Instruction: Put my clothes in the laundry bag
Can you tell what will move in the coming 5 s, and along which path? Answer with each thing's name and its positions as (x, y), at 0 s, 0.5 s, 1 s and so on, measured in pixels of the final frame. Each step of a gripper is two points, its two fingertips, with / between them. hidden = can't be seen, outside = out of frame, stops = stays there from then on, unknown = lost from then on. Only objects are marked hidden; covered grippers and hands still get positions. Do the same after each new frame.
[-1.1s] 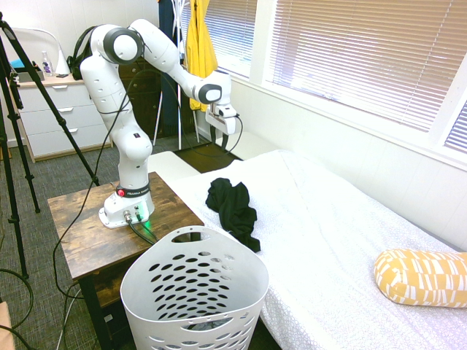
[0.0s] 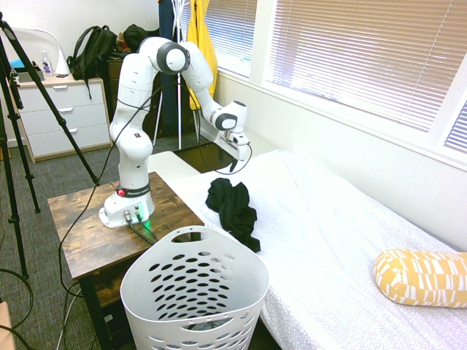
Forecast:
black garment: (233, 211) (233, 211) (233, 211) (233, 211) (233, 211) (233, 211) (235, 211) (237, 208) (243, 198) (248, 183) (254, 166)
gripper: (232, 170)/(223, 163) (223, 181)/(213, 173) (223, 193)/(212, 188) (225, 199)/(213, 196) (226, 200)/(214, 196) (226, 199)/(218, 197) (226, 196)/(224, 196) (230, 187)/(229, 187) (243, 166)/(243, 165) (263, 134)/(263, 133) (257, 101)/(256, 102)

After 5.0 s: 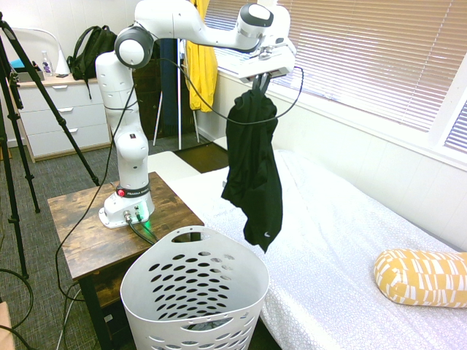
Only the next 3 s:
black garment: (254, 166) (209, 221) (193, 268) (192, 291) (197, 315) (198, 325) (198, 325)
gripper: (257, 101)/(256, 102) (223, 143)/(222, 143) (203, 213)/(202, 213) (198, 229)/(192, 226) (235, 212)/(224, 206) (255, 184)/(246, 177) (253, 159)/(242, 154)

